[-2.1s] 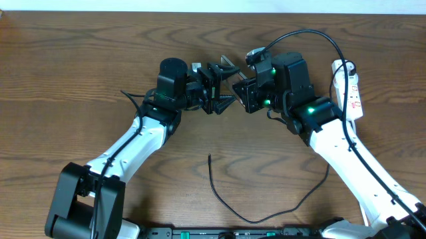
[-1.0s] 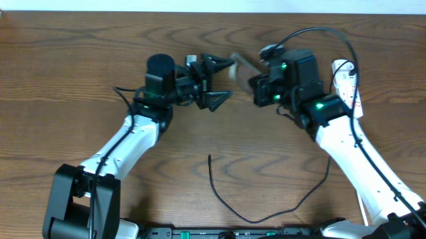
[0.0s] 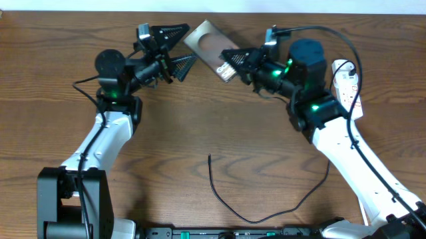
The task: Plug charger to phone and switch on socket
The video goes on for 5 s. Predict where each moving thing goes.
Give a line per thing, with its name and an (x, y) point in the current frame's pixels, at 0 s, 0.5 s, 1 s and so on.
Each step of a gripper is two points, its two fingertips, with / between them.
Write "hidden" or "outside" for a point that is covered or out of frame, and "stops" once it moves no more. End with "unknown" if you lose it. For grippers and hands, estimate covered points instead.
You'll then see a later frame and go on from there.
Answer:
Galaxy smartphone: (213, 51) (204, 57) (202, 58) (204, 59) (177, 57) (144, 67) (130, 74) (115, 77) stops
robot's left gripper: (197, 52)/(190, 27) (203, 47)/(197, 28) (200, 39)/(199, 36) (200, 38)/(200, 37) (163, 33)/(163, 32) (143, 46)/(143, 45) (132, 52)/(131, 51) (108, 54)/(107, 54) stops
robot's right gripper: (222, 56)/(222, 56) (213, 59)/(213, 59) (209, 62)/(209, 62) (205, 51)/(210, 71) (214, 52)/(225, 71) (221, 107)/(245, 118) (215, 146)/(248, 148) (202, 160)/(233, 160) (208, 162)/(226, 162) (214, 162)/(219, 162) (210, 159)/(216, 159)

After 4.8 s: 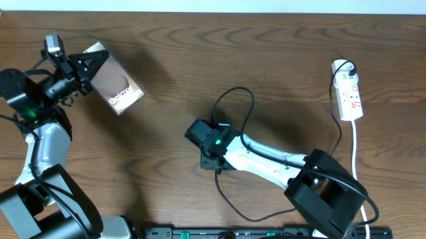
Galaxy smartphone: (114, 78) (114, 78) (114, 78) (114, 78) (125, 76) (139, 66) (140, 64) (145, 65) stops
black charger cable: (312, 191) (312, 191) (305, 188) (294, 183) (288, 179) (281, 169) (277, 163) stops
robot's left gripper: (108, 54)/(107, 54) (108, 55)/(107, 54) (108, 55)/(107, 54) (108, 55)/(107, 54) (121, 53)/(121, 52) (136, 40)/(136, 40) (135, 39)/(134, 38) (137, 41)/(137, 40) (145, 41)/(144, 40) (138, 37)/(138, 37) (139, 38)/(139, 38)
robot's right gripper: (210, 161)/(219, 161) (210, 158)/(216, 159) (212, 159)/(212, 159) (180, 142)/(180, 142) (182, 131)/(182, 131) (176, 117)/(176, 117) (173, 109)/(173, 109) (172, 106)/(172, 106) stops

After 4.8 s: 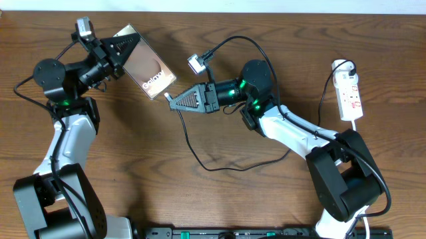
Galaxy smartphone: (144, 62) (145, 63) (145, 64) (148, 65) (149, 65) (149, 65) (149, 65) (150, 66) (151, 68) (148, 72) (141, 76)
robot's left gripper: (138, 37)/(138, 37) (140, 39)/(140, 39) (141, 40)/(140, 40) (146, 41)/(146, 40) (147, 42)/(147, 41) (147, 41)/(147, 41) (147, 41)/(147, 41) (147, 42)/(147, 41) (153, 45)/(152, 45) (148, 47)/(148, 47) (141, 51)/(141, 50)
robot's right gripper: (172, 105)/(172, 105) (172, 105)/(172, 105) (172, 104)/(172, 104) (172, 106)/(172, 106) (172, 106)/(172, 106) (171, 103)/(171, 103) (170, 101)/(170, 101) (170, 99)/(170, 99) (169, 96)/(170, 96) (176, 90)/(176, 88) (196, 86)/(204, 96)

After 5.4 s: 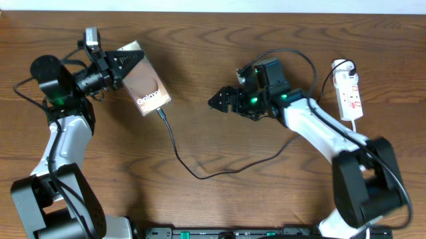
Galaxy smartphone: (143, 78) (149, 99) (150, 114) (164, 124) (168, 129) (173, 131) (173, 132) (172, 134) (170, 135) stops
black charger cable: (268, 159) (272, 169) (276, 175) (282, 182) (284, 186) (285, 188) (286, 189) stops
robot's left gripper: (142, 54)/(142, 53) (147, 78)/(147, 78) (148, 96)/(148, 95) (163, 108)/(163, 108) (167, 114)/(167, 113) (173, 117)/(174, 117) (173, 119)/(177, 116) (170, 121)/(180, 115) (168, 126)/(179, 119) (165, 127)/(179, 119) (160, 128)/(178, 118)
robot's right gripper: (208, 103)/(228, 109) (231, 104)/(259, 106) (233, 104)/(262, 106) stops

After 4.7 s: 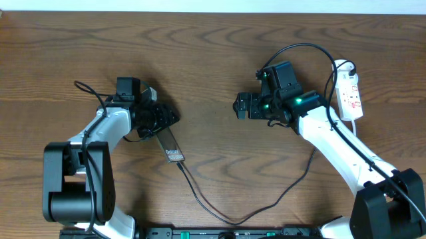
Galaxy smartphone: (167, 138) (173, 138) stops
robot's left gripper: (163, 128)/(178, 119) (160, 128)/(178, 118) (155, 128)/(179, 116) (142, 127)/(167, 116) stops

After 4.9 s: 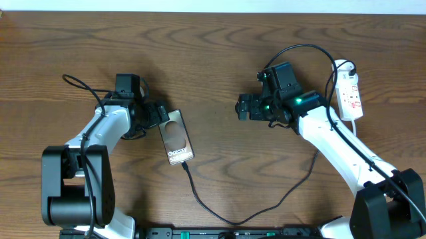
robot's left gripper: (139, 127)/(165, 116) (139, 127)/(165, 116) (139, 127)/(165, 116) (139, 127)/(165, 116) (139, 127)/(165, 116) (137, 125)/(163, 114) (121, 119)/(152, 111) (92, 98)/(131, 90) (93, 101)/(132, 93) (99, 111)/(136, 103) (100, 111)/(138, 103)
robot's right gripper: (237, 107)/(266, 109) (237, 107)/(266, 109) (237, 107)/(266, 109) (237, 107)/(266, 109) (237, 107)/(266, 109) (237, 107)/(266, 109) (236, 108)/(265, 109) (242, 108)/(272, 107) (315, 67)/(343, 75) (351, 65)/(382, 71) (343, 79)/(371, 86)

